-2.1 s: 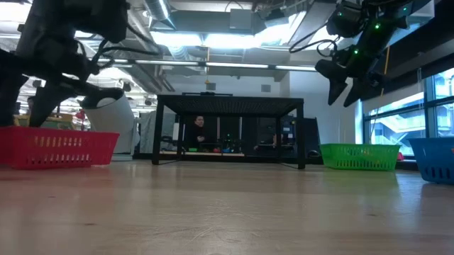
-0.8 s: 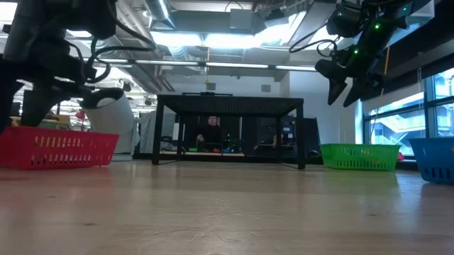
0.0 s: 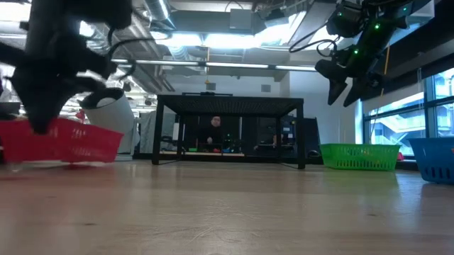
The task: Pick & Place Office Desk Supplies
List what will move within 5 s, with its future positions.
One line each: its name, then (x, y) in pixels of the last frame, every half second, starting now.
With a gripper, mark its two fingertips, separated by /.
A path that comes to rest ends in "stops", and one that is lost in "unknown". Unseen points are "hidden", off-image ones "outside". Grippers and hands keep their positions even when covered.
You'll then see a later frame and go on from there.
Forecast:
red plastic basket: (60, 141) (112, 91) (169, 47) (177, 58) (184, 69) (192, 81) (188, 83) (189, 82) (192, 84) stops
robot's left gripper: (39, 136)/(39, 136) (99, 65)/(98, 65) (158, 23)/(158, 23) (178, 59)/(178, 59) (187, 77)/(186, 77) (193, 74)/(193, 74) (187, 79)/(186, 79) (190, 74)/(189, 74) (191, 71)/(189, 73) (206, 40)/(206, 41) (206, 22)/(210, 23)
robot's right gripper: (328, 105)/(343, 107) (329, 105)/(343, 106) (331, 106)/(343, 105) (326, 103)/(338, 102) (326, 103)/(338, 103) (325, 102)/(337, 103) (324, 102)/(336, 103) (324, 102)/(336, 103) (324, 102)/(336, 103) (321, 103)/(332, 105) (336, 108)/(350, 112)

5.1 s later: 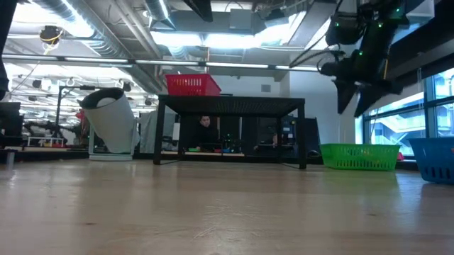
green plastic basket: (360, 157) (360, 157) (360, 157) (364, 157) (369, 157) stops
robot's right gripper: (338, 113)/(354, 117) (354, 134)/(372, 138) (360, 138)/(369, 138) (352, 155)/(362, 153) (360, 156)/(360, 156) (361, 154)/(362, 154) (339, 149)/(347, 151) (369, 120)/(370, 123) (397, 134)/(385, 136) (396, 153)/(383, 152) (394, 159)/(384, 157)

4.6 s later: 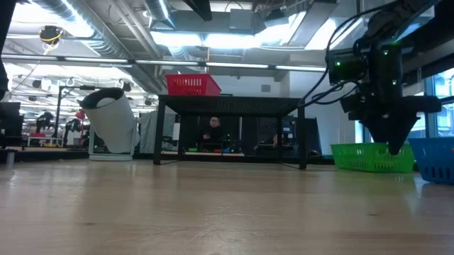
green plastic basket: (373, 157) (372, 157) (370, 152) (340, 98) (303, 75) (274, 81) (261, 81) (257, 83) (254, 84) (251, 86) (242, 86)
robot's left gripper: (207, 21)/(209, 21) (205, 22)/(207, 22) (204, 23)/(205, 23) (202, 24)/(203, 24) (202, 24)/(203, 24) (202, 24)/(203, 24) (201, 24)/(203, 24) (202, 24)/(203, 24) (202, 24)/(203, 24) (198, 26)/(199, 26) (197, 26)/(198, 26)
robot's right gripper: (393, 155)/(381, 154) (392, 159)/(385, 157) (382, 152)/(381, 152) (352, 100)/(352, 100) (305, 71)/(305, 71) (273, 78)/(273, 78) (260, 77)/(260, 77) (252, 75)/(254, 77) (255, 50)/(259, 53) (291, 84)/(300, 86) (268, 90)/(277, 94)

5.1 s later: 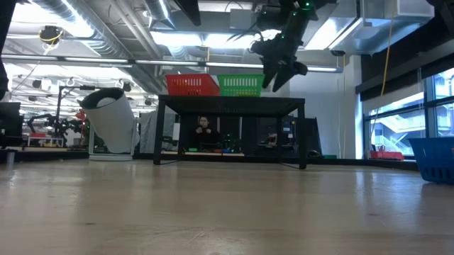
green plastic basket: (240, 86) (240, 86) (235, 86) (230, 86) stops
blue plastic basket: (443, 161) (443, 161) (443, 161) (443, 161) (443, 161) (443, 161) (443, 161) (443, 161) (432, 160) (410, 159) (388, 159)
robot's right gripper: (265, 89)/(274, 93) (270, 91)/(278, 95) (258, 87)/(267, 90) (264, 94)/(273, 96) (317, 69)/(322, 73) (393, 81)/(406, 85) (424, 119)/(444, 121) (412, 159)/(433, 159) (420, 161)/(421, 161) (380, 140)/(379, 140) (387, 137)/(374, 138)

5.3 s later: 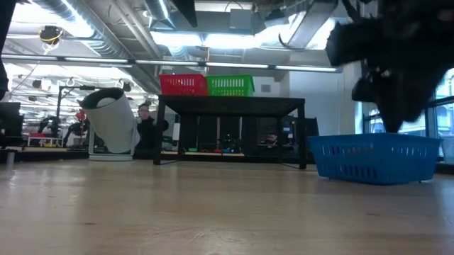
blue plastic basket: (375, 158) (375, 158) (375, 158) (380, 151) (389, 101) (350, 73) (300, 75) (284, 79) (279, 81) (277, 84) (277, 86)
robot's left gripper: (194, 28)/(195, 28) (194, 28)/(194, 28) (192, 29)/(192, 28) (191, 29)/(191, 29) (192, 29)/(192, 28) (193, 33)/(193, 33) (191, 36)/(191, 36) stops
robot's right gripper: (411, 124)/(394, 135) (322, 122)/(338, 130) (320, 158)/(336, 162) (365, 165)/(366, 166) (399, 98)/(399, 98) (354, 66)/(354, 66) (302, 75)/(302, 75) (284, 81)/(284, 81) (278, 88)/(278, 88) (276, 87)/(276, 87) (273, 72)/(273, 74)

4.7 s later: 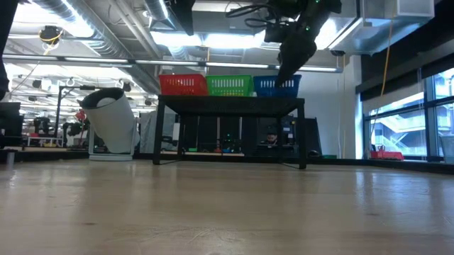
robot's left gripper: (190, 36)/(191, 36) (190, 36)/(191, 36) (190, 36)/(191, 36) (190, 36)/(191, 36) (190, 36)/(191, 36) (190, 36)/(191, 36) (185, 30)/(185, 30) (160, 6)/(160, 6) (146, 2)/(146, 2) outside (135, 18)/(136, 17)
robot's right gripper: (276, 87)/(275, 88) (278, 65)/(278, 66) (303, 78)/(310, 78) (300, 93)/(307, 92) (294, 94)/(301, 94) (298, 94)/(305, 93) (308, 74)/(315, 74) (338, 35)/(345, 36) (338, 30)/(343, 35) (330, 52)/(332, 59) (328, 50)/(328, 60)

